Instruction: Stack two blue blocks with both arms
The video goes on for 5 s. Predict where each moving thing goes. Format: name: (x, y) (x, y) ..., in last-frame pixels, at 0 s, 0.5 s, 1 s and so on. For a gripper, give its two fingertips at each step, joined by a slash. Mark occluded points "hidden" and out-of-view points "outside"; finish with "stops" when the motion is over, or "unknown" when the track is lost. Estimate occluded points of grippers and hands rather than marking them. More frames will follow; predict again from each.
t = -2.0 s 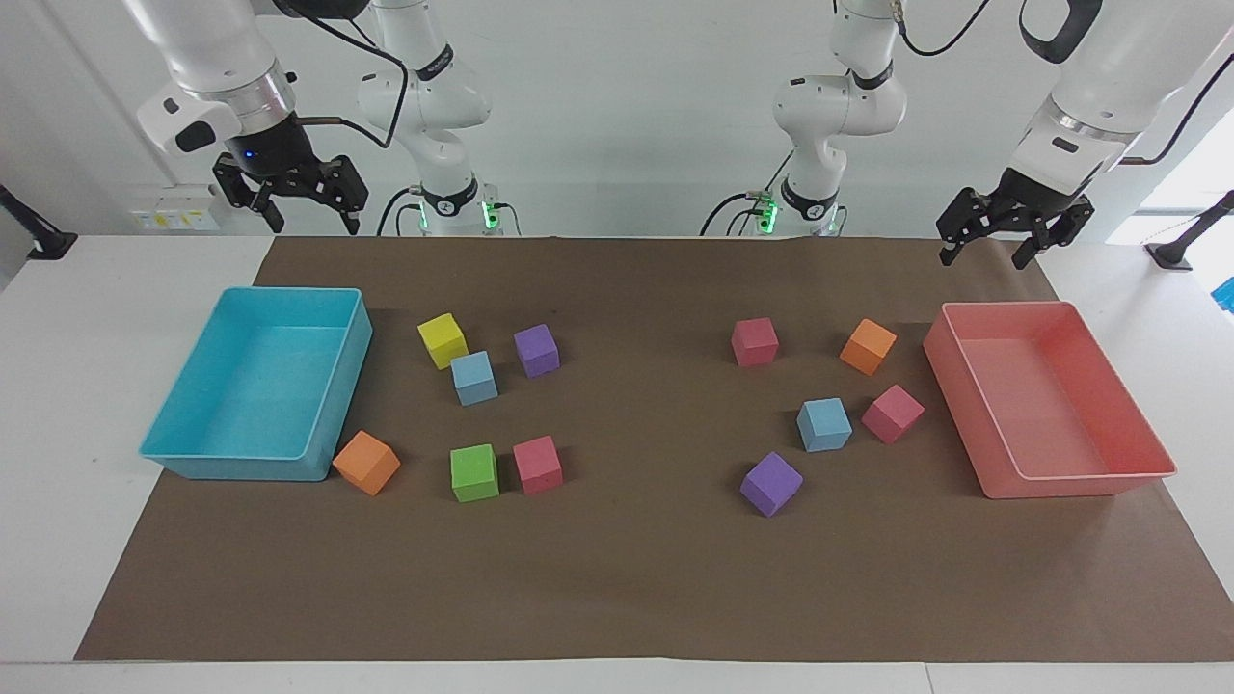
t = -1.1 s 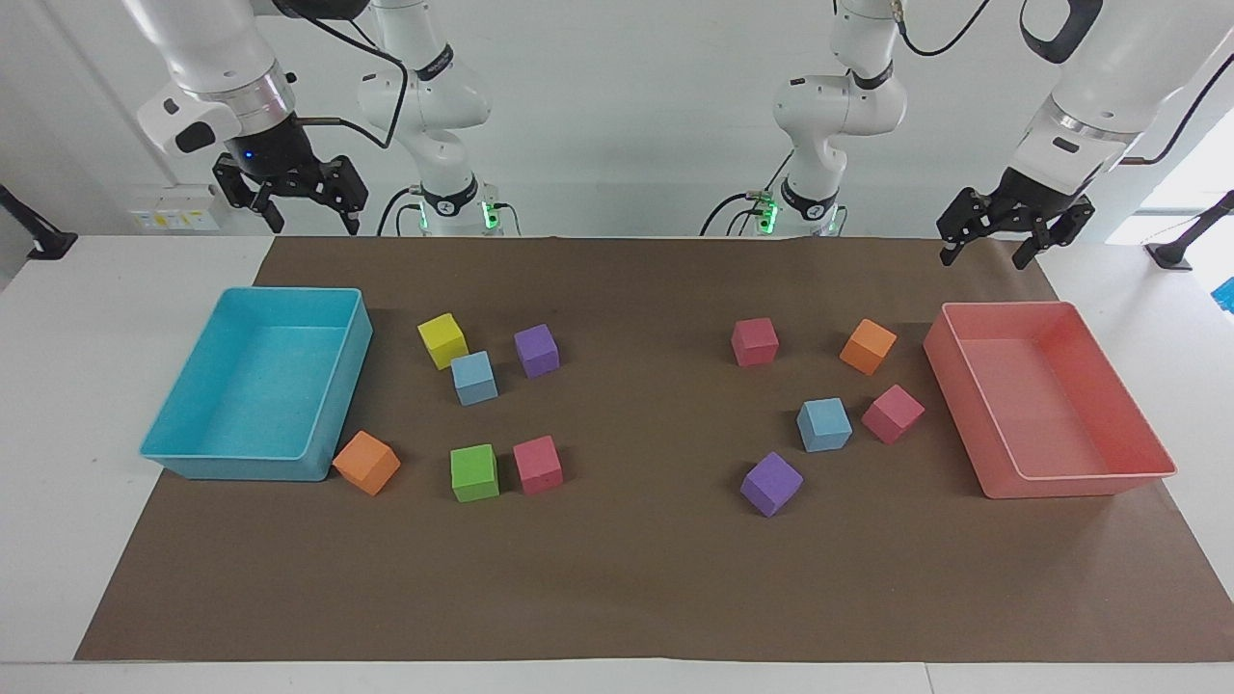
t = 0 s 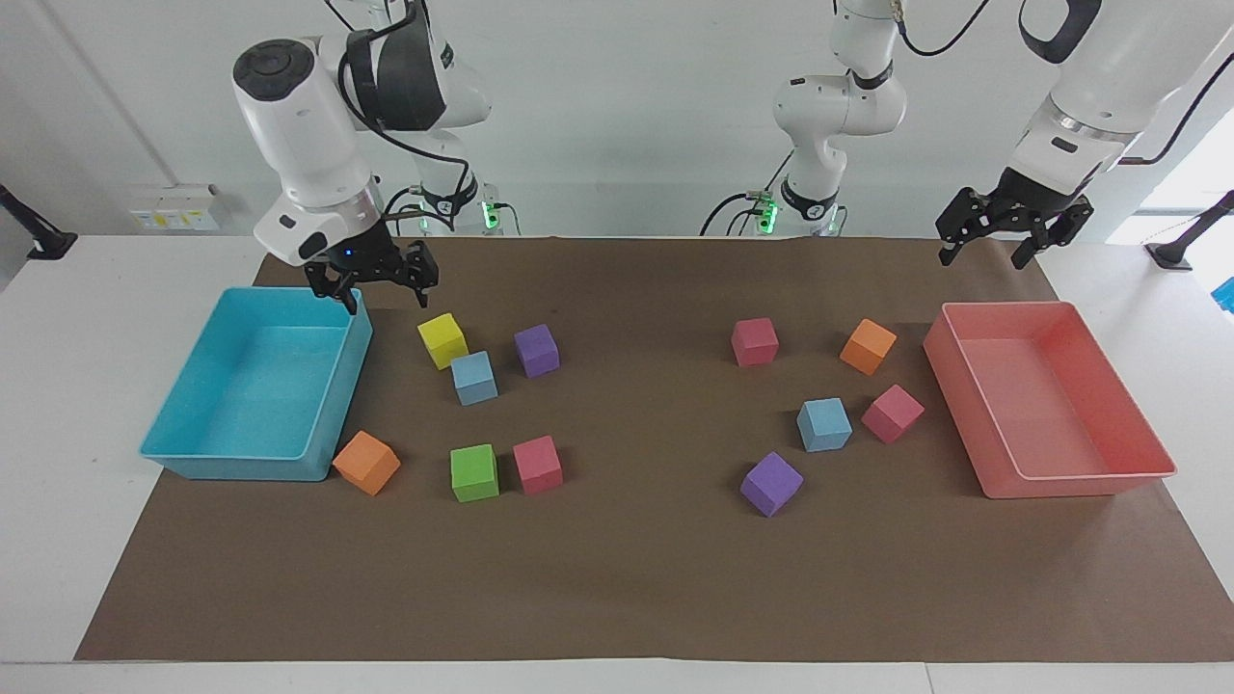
blue block: (474, 378) (474, 378) (474, 378) (474, 378) (474, 380) (472, 382) (469, 384) (459, 362) (498, 361) (574, 373) (631, 395)
robot's right gripper: (356, 310)/(421, 304) (391, 364)/(449, 344) (436, 378)/(486, 355) (444, 386)/(493, 363) (448, 395)/(495, 373) (457, 394)/(489, 379) (453, 394)/(485, 381) (441, 368)/(477, 359) (480, 368)/(516, 361) (561, 382)/(596, 375) (613, 405)/(646, 398)

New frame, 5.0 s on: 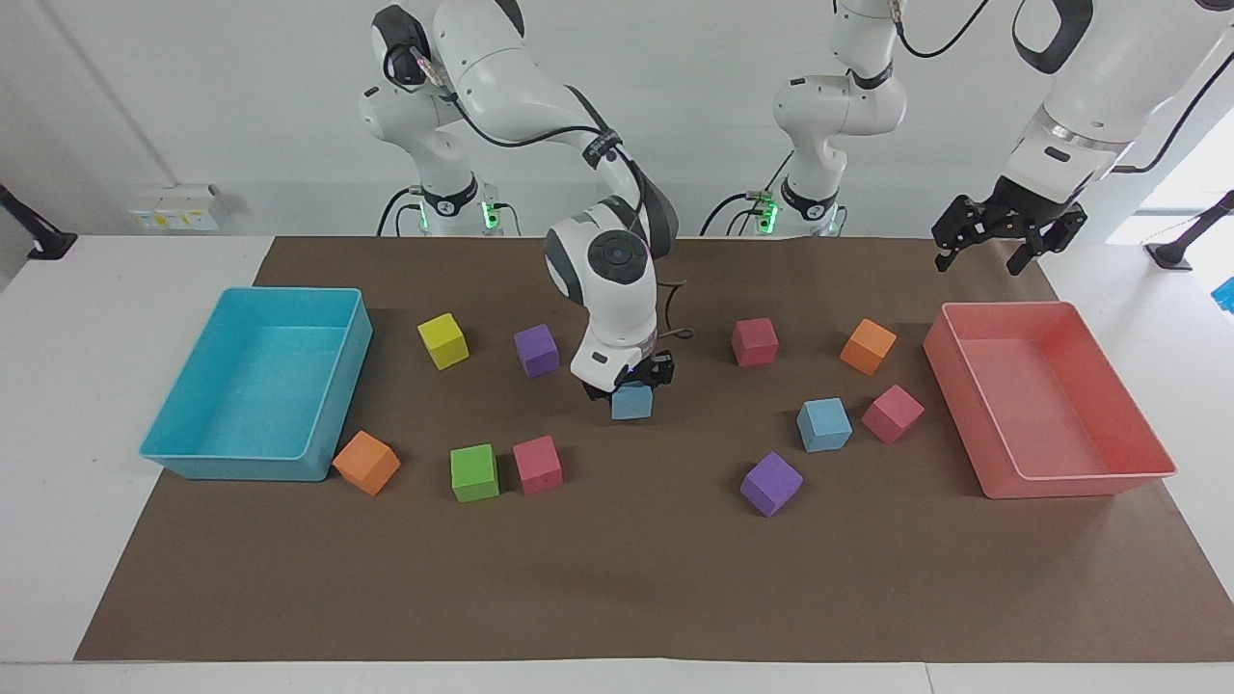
blue block: (630, 395) (651, 397) stops
blue block: (823, 424) (823, 424) (823, 424) (823, 424) (823, 424) (823, 424) (823, 424) (824, 424) (824, 424) (823, 418) (812, 393)
robot's left gripper: (947, 266)/(1014, 268) (944, 265)/(1011, 268) (938, 268)/(1005, 271) (925, 287)/(991, 289) (883, 344)/(945, 345) (830, 407)/(887, 406) (816, 429)/(870, 427) (804, 432)/(856, 430) (810, 433)/(842, 431) (807, 429)/(839, 428) (801, 396)/(836, 394)
robot's right gripper: (612, 404)/(645, 397) (634, 408)/(666, 401) (642, 409)/(674, 402) (630, 411)/(680, 401) (619, 409)/(673, 399) (588, 399)/(645, 392) (587, 401)/(635, 393) (606, 407)/(611, 405) stops

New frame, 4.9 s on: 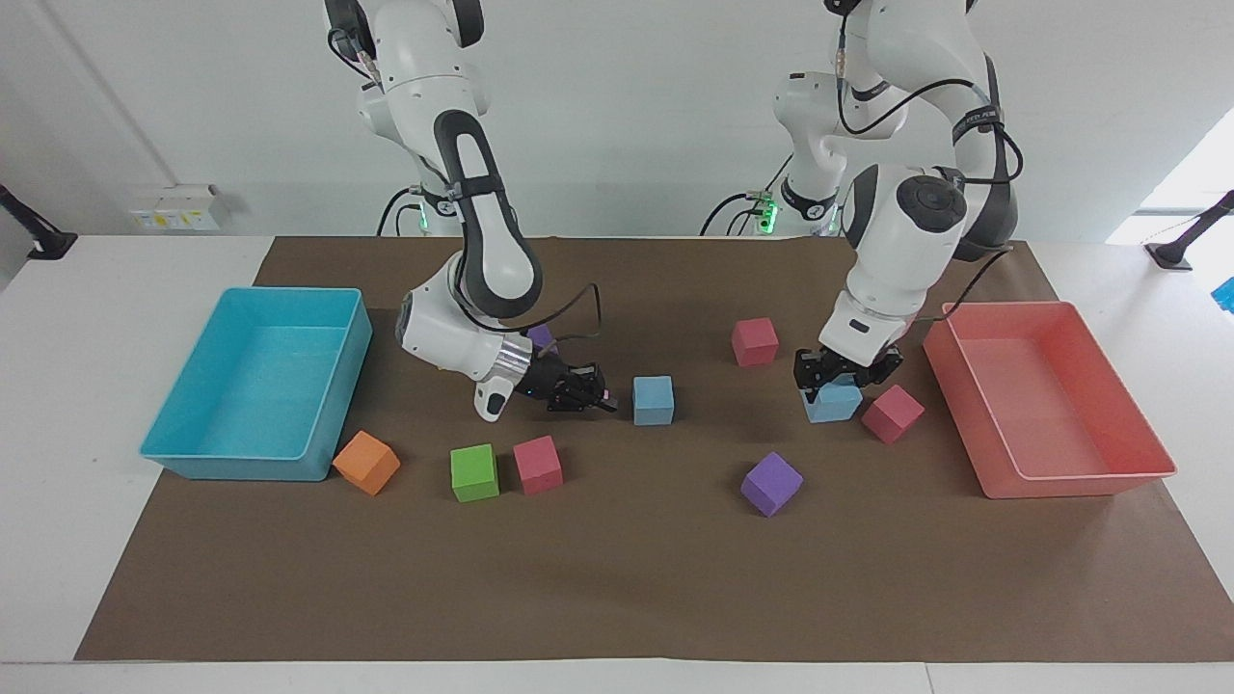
blue block: (831, 395) (728, 382) (682, 383) (663, 382) stops
robot's left gripper: (813, 401)/(848, 398) (714, 386)/(749, 385) (666, 388)/(700, 388) (645, 387)/(679, 387) (645, 387)/(678, 388) (640, 385)/(673, 385) (637, 384)/(669, 385) (637, 384)/(669, 385) (628, 382)/(679, 384) (629, 379)/(684, 381) (671, 347)/(729, 347)

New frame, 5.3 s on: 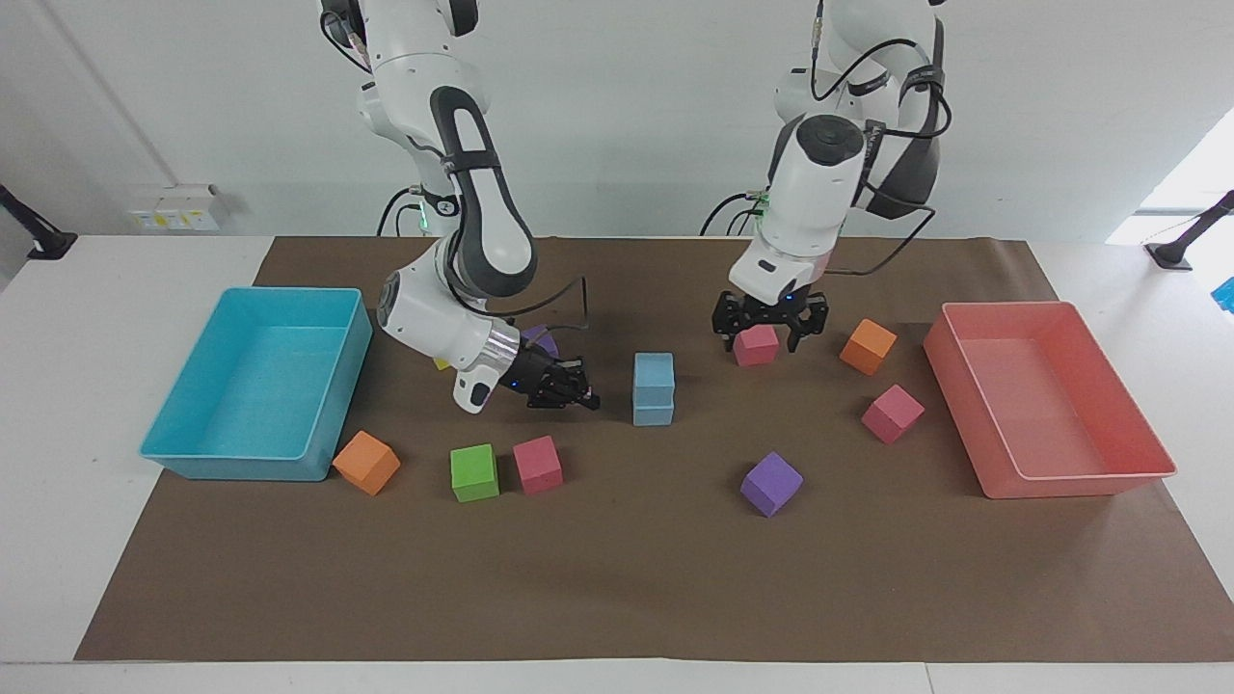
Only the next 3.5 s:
robot's left gripper: (731, 349)/(788, 350) (853, 343)/(914, 344) (916, 297)/(983, 297) (958, 269)/(1028, 271) (949, 263)/(1018, 265) stops
robot's right gripper: (597, 406)/(597, 406) (516, 400)/(542, 389) (418, 377)/(473, 367) (346, 367)/(406, 363) (296, 319)/(360, 319) (266, 255)/(335, 257) (261, 235)/(331, 237) (256, 233)/(327, 236)

